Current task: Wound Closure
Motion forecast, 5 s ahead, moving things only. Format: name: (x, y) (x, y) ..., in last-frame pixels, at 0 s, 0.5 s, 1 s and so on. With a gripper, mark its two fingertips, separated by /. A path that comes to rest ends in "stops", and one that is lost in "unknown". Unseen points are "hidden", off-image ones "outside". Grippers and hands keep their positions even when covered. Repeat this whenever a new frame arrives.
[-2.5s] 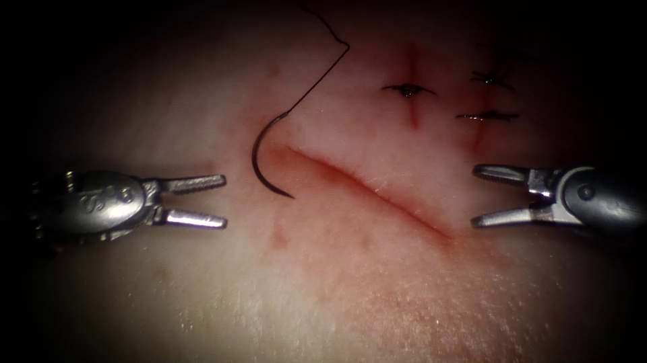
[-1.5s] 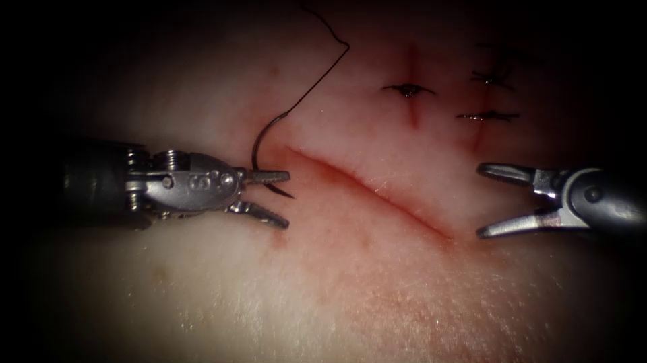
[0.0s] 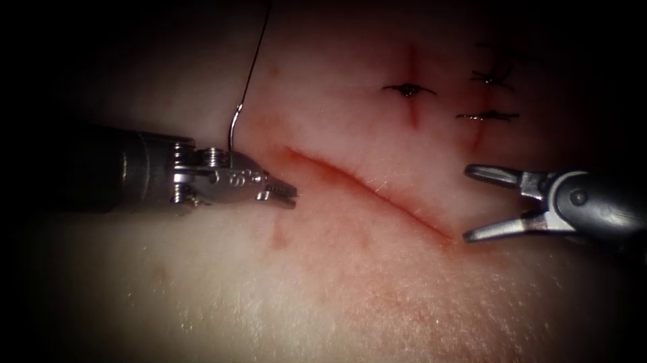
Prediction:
curved suture needle: (236, 147) (248, 144) (284, 158) (304, 173) (306, 184) (308, 187) (310, 194) (320, 199) (325, 182) (327, 148) (330, 115)
black suture thread: (258, 51) (255, 44) (291, 46) (314, 50) (316, 52) (318, 53) (322, 56) (331, 58) (336, 51) (318, 41) (301, 31)
left gripper: (297, 193)/(294, 205) (297, 192)/(293, 208) (314, 219)/(310, 236) (330, 243)/(325, 259) (329, 257)/(322, 273) (329, 261)/(322, 278) (330, 271)/(321, 288) (330, 234)/(306, 306) (303, 183)/(271, 308) (289, 173)/(271, 262) (295, 182)/(294, 207)
right gripper: (466, 170)/(464, 237) (442, 143)/(432, 203) (408, 140)/(404, 179) (373, 132)/(370, 162) (327, 134)/(323, 163) (297, 144)/(291, 172) (286, 151)/(279, 180) (292, 166)/(287, 181) (297, 151)/(293, 159) (306, 110)/(300, 119) (318, 73)/(310, 83)

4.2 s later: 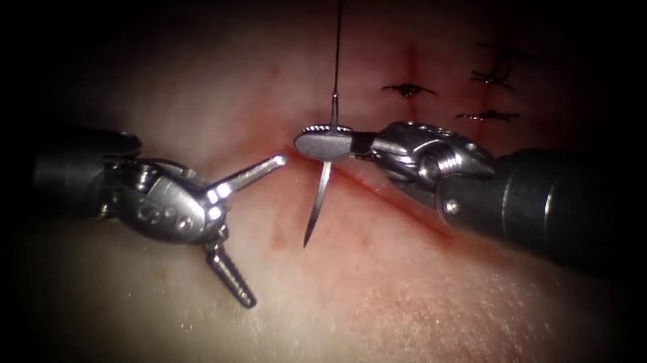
curved suture needle: (325, 169) (328, 133) (332, 103) (333, 93) (334, 94) (335, 96) (332, 97) (329, 103) (323, 115) (315, 138) (309, 161)
black suture thread: (338, 46) (305, 37) (303, 26) (278, 31) (263, 45) (255, 57) (249, 64) (243, 76) (238, 95) (234, 118) (238, 129)
left gripper: (285, 159)/(252, 305) (291, 183)/(285, 233) (297, 177)/(297, 195) (300, 178)/(301, 191) (300, 189)/(300, 200) (298, 198)/(298, 207) (296, 203)/(296, 211) (295, 206)/(295, 213) (293, 207)/(293, 215) (287, 209)/(287, 216) (280, 209)/(280, 216)
right gripper: (298, 136)/(294, 144) (312, 93)/(304, 103) (321, 61)/(313, 71) (324, 49)/(314, 60) (326, 48)/(316, 61) (326, 49)/(316, 65) (321, 52)/(311, 67) (315, 59)/(305, 75) (306, 75)/(298, 90) (293, 101)/(287, 116) (288, 125)/(282, 140)

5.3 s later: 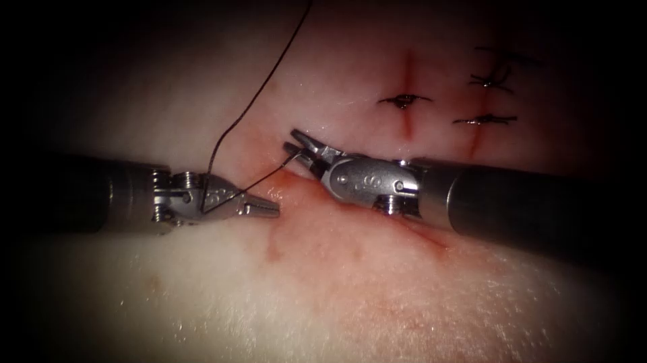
curved suture needle: (312, 167) (319, 153) (318, 137) (314, 140) (309, 147) (304, 150) (299, 147) (302, 148) (304, 149) (308, 157) (313, 161)
black suture thread: (247, 126) (264, 99) (291, 51) (293, 38) (287, 34) (305, 31) (349, 29) (352, 30) (354, 32) (354, 34) (364, 36)
left gripper: (279, 207)/(279, 215) (292, 208)/(292, 215) (294, 209)/(293, 216) (286, 208)/(285, 215) (275, 207)/(274, 215) (269, 207)/(268, 215) (269, 204)/(268, 214) (268, 185)/(266, 206) (267, 166)/(264, 198) (292, 165)/(286, 204) (310, 177)/(306, 193)
right gripper: (292, 132)/(284, 146) (303, 109)/(293, 123) (312, 90)/(301, 101) (307, 92)/(292, 108) (300, 99)/(279, 122) (298, 101)/(278, 122) (304, 96)/(293, 107) (308, 92)/(291, 110) (311, 88)/(290, 113) (347, 78)/(329, 100) (356, 84)/(339, 107)

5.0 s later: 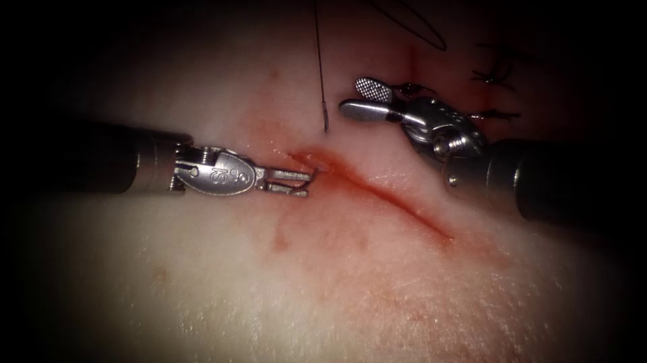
curved suture needle: (313, 161) (313, 173) (295, 189) (283, 192) (266, 162) (254, 112) (246, 63) (292, 124) (320, 157) stops
black suture thread: (364, 36) (372, 46) (386, 57) (393, 71) (386, 80) (372, 85) (362, 85) (362, 90) stops
left gripper: (310, 177)/(306, 193) (303, 180)/(298, 195) (282, 179)/(277, 190) (267, 184)/(261, 195) (252, 159)/(247, 173) (247, 110)/(243, 127) (244, 58)/(243, 76) (293, 141)/(290, 157) (327, 192)/(324, 207) (327, 197)/(322, 210) (325, 192)/(316, 219)
right gripper: (356, 84)/(339, 107) (354, 107)/(349, 115) (351, 111)/(347, 118) (355, 99)/(347, 122) (354, 92)/(339, 135) (352, 100)/(337, 135) (350, 113)/(337, 138) (348, 126)/(337, 147) (334, 135)/(326, 154) (317, 139)/(308, 155) (311, 142)/(303, 155)

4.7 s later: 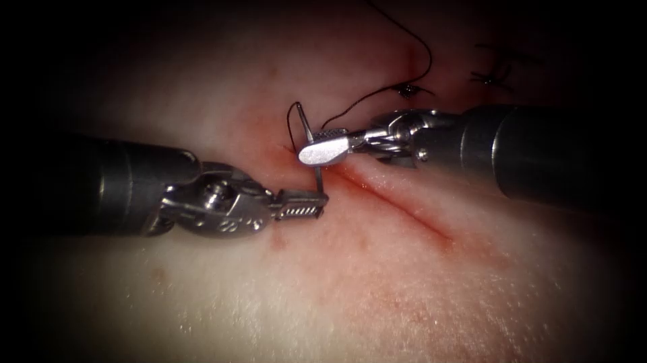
curved suture needle: (315, 159) (327, 160) (338, 160) (351, 154) (364, 135) (367, 111) (370, 96) (358, 119) (320, 131) stops
black suture thread: (362, 93) (363, 93) (365, 93) (368, 91) (375, 84) (366, 74) (352, 68) (344, 75) (326, 80) stops
left gripper: (328, 199)/(322, 212) (323, 187)/(311, 225) (318, 175)/(299, 239) (308, 162)/(292, 234) (291, 160)/(291, 188) (296, 161)/(294, 169) (309, 157)/(307, 164) (316, 163)/(313, 168) (309, 167)/(305, 172) (305, 168)/(301, 173) (304, 167)/(300, 172)
right gripper: (309, 140)/(299, 155) (313, 143)/(306, 155) (317, 147)/(312, 155) (326, 142)/(322, 147) (341, 114)/(337, 118) (342, 83)/(338, 88) (342, 65)/(338, 70) (334, 85)/(330, 92) (305, 92)/(298, 100) (314, 83)/(304, 92) (322, 85)/(311, 95)

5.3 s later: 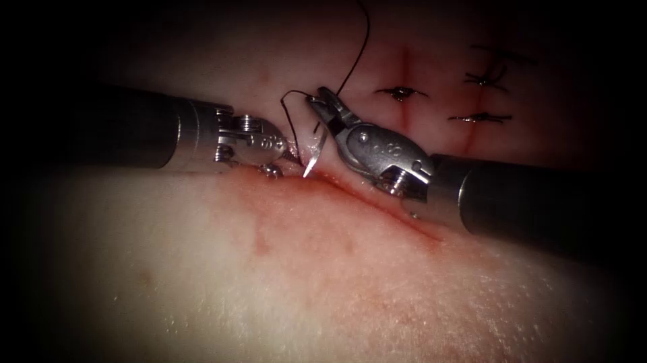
curved suture needle: (318, 139) (306, 167) (307, 161) (308, 155) (310, 151) (312, 149) (310, 150) (306, 153) (304, 161) (300, 169) (299, 172)
black suture thread: (327, 86) (327, 88) (326, 88) (326, 88) (326, 87) (326, 85) (323, 85) (318, 85) (316, 87) (315, 91) (314, 93)
left gripper: (303, 163)/(299, 169) (305, 155)/(301, 162) (289, 172)/(287, 187) (272, 188)/(272, 212) (273, 205)/(273, 224) (279, 222)/(278, 234) (280, 229)/(279, 238) (277, 230)/(276, 239) (276, 233)/(274, 241) (271, 235)/(269, 243) (268, 236)/(266, 244)
right gripper: (321, 89)/(308, 99) (307, 117)/(294, 128) (309, 111)/(295, 121) (310, 106)/(296, 113) (314, 101)/(300, 108) (319, 97)/(304, 104) (316, 96)/(303, 104) (307, 99)/(296, 107) (301, 112)/(293, 118) (298, 121)/(290, 127) (298, 127)/(290, 132)

